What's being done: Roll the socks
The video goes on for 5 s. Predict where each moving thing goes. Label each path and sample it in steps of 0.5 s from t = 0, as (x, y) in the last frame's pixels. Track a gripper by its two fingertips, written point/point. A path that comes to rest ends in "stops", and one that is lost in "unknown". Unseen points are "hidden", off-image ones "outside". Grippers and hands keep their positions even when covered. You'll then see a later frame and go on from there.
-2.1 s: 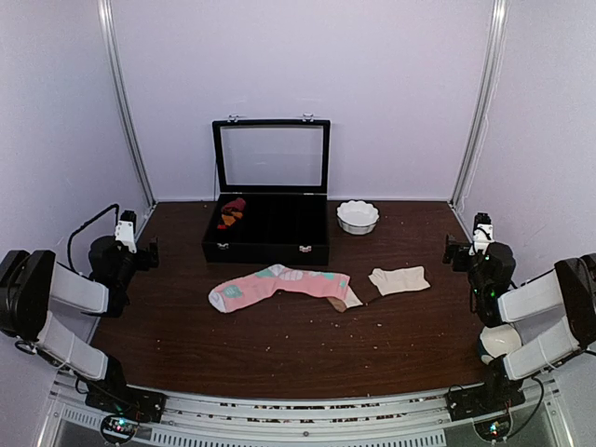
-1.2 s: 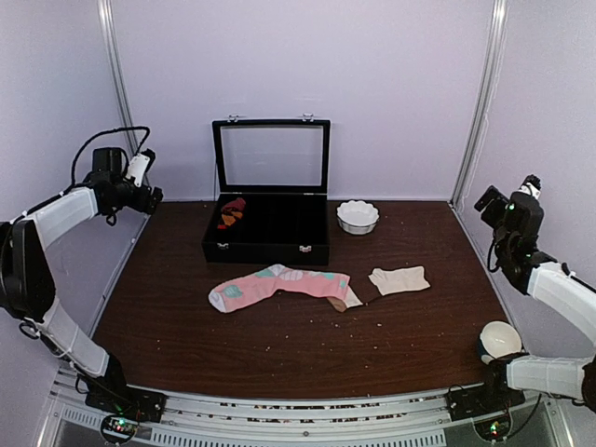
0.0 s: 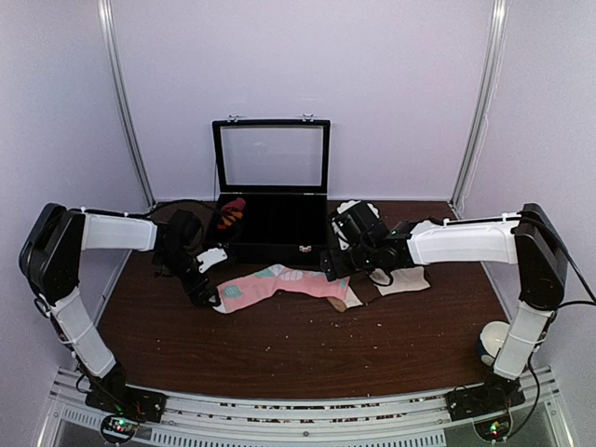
pink patterned sock: (275, 283) (273, 279) (260, 272) (250, 277) (240, 284) (245, 287) (254, 290) (252, 295) (260, 297) (271, 297) (272, 298)
left gripper: (220, 299)/(210, 305) (217, 285)/(214, 288) (205, 255)/(201, 259) (196, 258)/(192, 262) (188, 268)/(184, 271) (194, 261)/(190, 265) (202, 251)/(199, 255) (217, 244)/(212, 248) (236, 238)/(232, 242) (245, 237)/(237, 242) (229, 256)/(218, 262)
right gripper: (324, 264)/(330, 280) (324, 269)/(331, 284) (320, 275)/(327, 288) (304, 283)/(315, 297) (287, 291)/(300, 307) (284, 291)/(297, 306) (284, 289)/(296, 302) (276, 319)/(289, 335) (271, 344)/(286, 362) (280, 354)/(293, 368) (289, 359)/(299, 367)

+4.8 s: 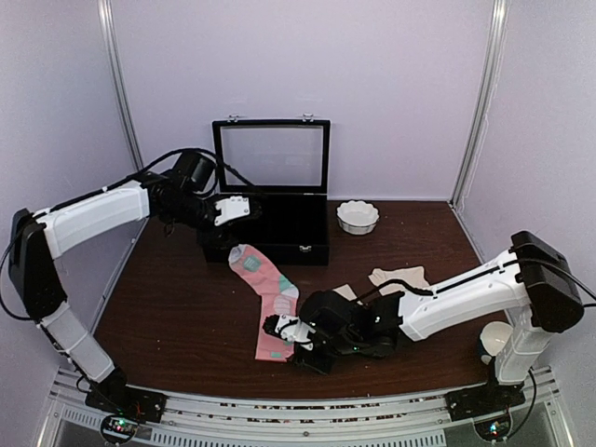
left gripper: (238, 240)/(226, 248) (209, 287)/(200, 290) (205, 303)/(197, 307) (219, 326)/(213, 329) (239, 347)/(231, 349) (253, 342)/(245, 345) (252, 346)/(244, 349) (251, 346)/(244, 350) (254, 337)/(248, 340) (253, 333)/(248, 338) (249, 336)/(245, 343)
right gripper: (291, 359)/(302, 366) (287, 360)/(294, 368) (277, 356)/(284, 362) (268, 350)/(273, 355) (269, 339)/(273, 344) (267, 339)/(272, 344) (270, 342)/(275, 346) (272, 341)/(277, 346) (285, 342)/(291, 348) (287, 354)/(297, 360) (271, 351)/(281, 359)

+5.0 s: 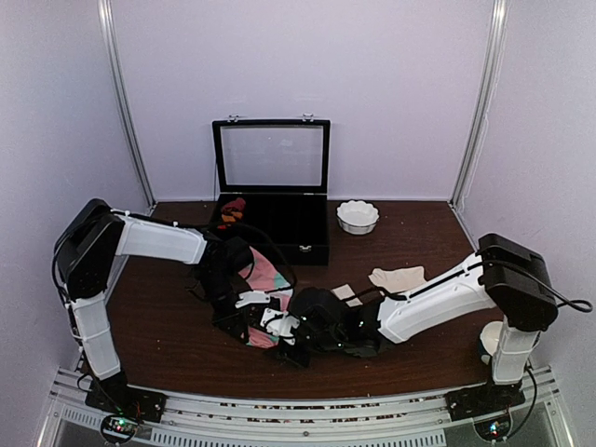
pink patterned sock: (268, 292) (267, 293) (266, 292) (266, 289) (267, 288) (267, 289) (267, 290) (267, 291) (265, 293) (257, 301) (253, 303)
left gripper: (249, 336)/(245, 343) (249, 336)/(245, 344) (248, 336)/(244, 343) (235, 334)/(228, 337) (238, 334)/(230, 337) (253, 337)/(245, 340) (256, 338)/(249, 341) (259, 339)/(253, 341) (259, 341)/(255, 346) (252, 345)/(248, 352) (247, 348)/(242, 355)
right gripper: (271, 351)/(281, 359) (272, 350)/(280, 359) (264, 341)/(274, 350) (269, 332)/(277, 340) (273, 330)/(279, 336) (274, 331)/(280, 337) (279, 334)/(285, 340) (284, 337)/(291, 342) (304, 340)/(311, 346) (300, 362)/(312, 370) (276, 368)/(285, 375)

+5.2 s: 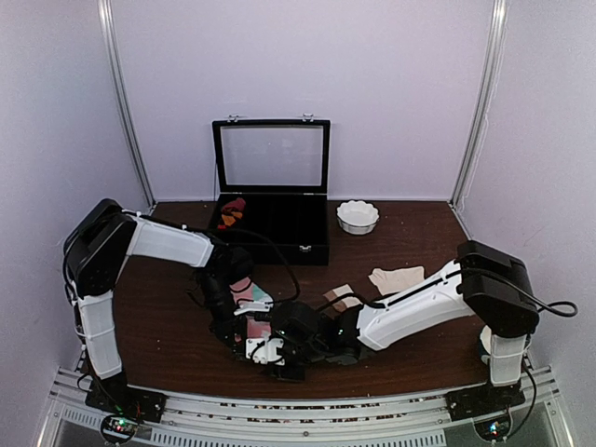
left gripper: (245, 349)/(240, 356) (245, 350)/(240, 356) (247, 350)/(242, 356) (246, 351)/(241, 356) (241, 332)/(236, 338) (228, 329)/(220, 334) (214, 329)/(206, 332) (222, 355)/(215, 357) (240, 349)/(233, 352) (245, 353)/(238, 355) (246, 349)/(240, 353)
right gripper: (268, 370)/(277, 376) (267, 364)/(276, 372) (275, 361)/(281, 370) (273, 360)/(280, 368) (266, 356)/(278, 364) (259, 361)/(265, 367) (257, 357)/(263, 362) (252, 351)/(258, 356) (253, 350)/(258, 355) (254, 348)/(260, 353) (266, 347)/(272, 352)

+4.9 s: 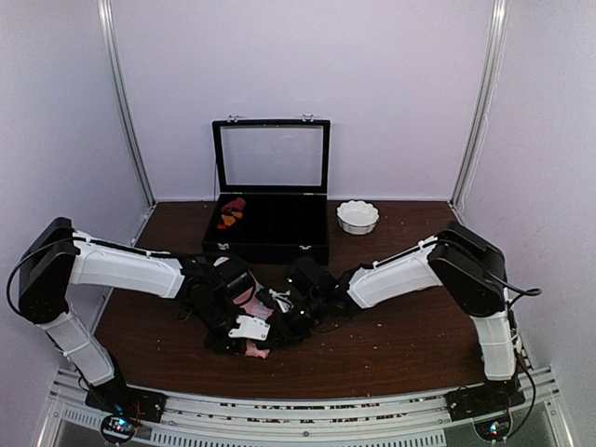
left gripper: (247, 351)/(240, 354) (245, 344)/(241, 350) (247, 340)/(242, 346) (249, 337)/(245, 344) (249, 337)/(245, 344) (249, 336)/(245, 343) (248, 334)/(244, 341) (245, 326)/(240, 331) (237, 317)/(230, 323) (242, 329)/(235, 337) (252, 330)/(247, 337)
right gripper: (258, 345)/(264, 349) (288, 352)/(296, 359) (307, 345)/(322, 360) (290, 370)/(303, 380) (263, 356)/(271, 364) (264, 359)/(273, 367) (265, 351)/(273, 359) (261, 341)/(272, 349) (254, 336)/(264, 342) (254, 338)/(263, 343) (258, 339)/(265, 344)

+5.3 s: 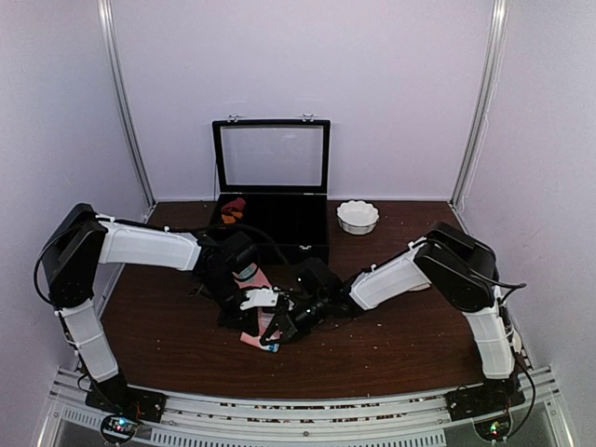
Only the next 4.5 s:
pink patterned sock: (258, 300) (265, 300) (271, 298) (272, 298) (274, 299) (272, 301) (270, 302) stops
right gripper: (261, 340)/(266, 345) (262, 336)/(269, 341) (274, 328)/(282, 337) (282, 333)/(295, 347) (284, 348)/(305, 365) (311, 325)/(328, 354) (280, 361)/(293, 377) (264, 377)/(275, 386) (267, 372)/(277, 381) (265, 358)/(278, 367)

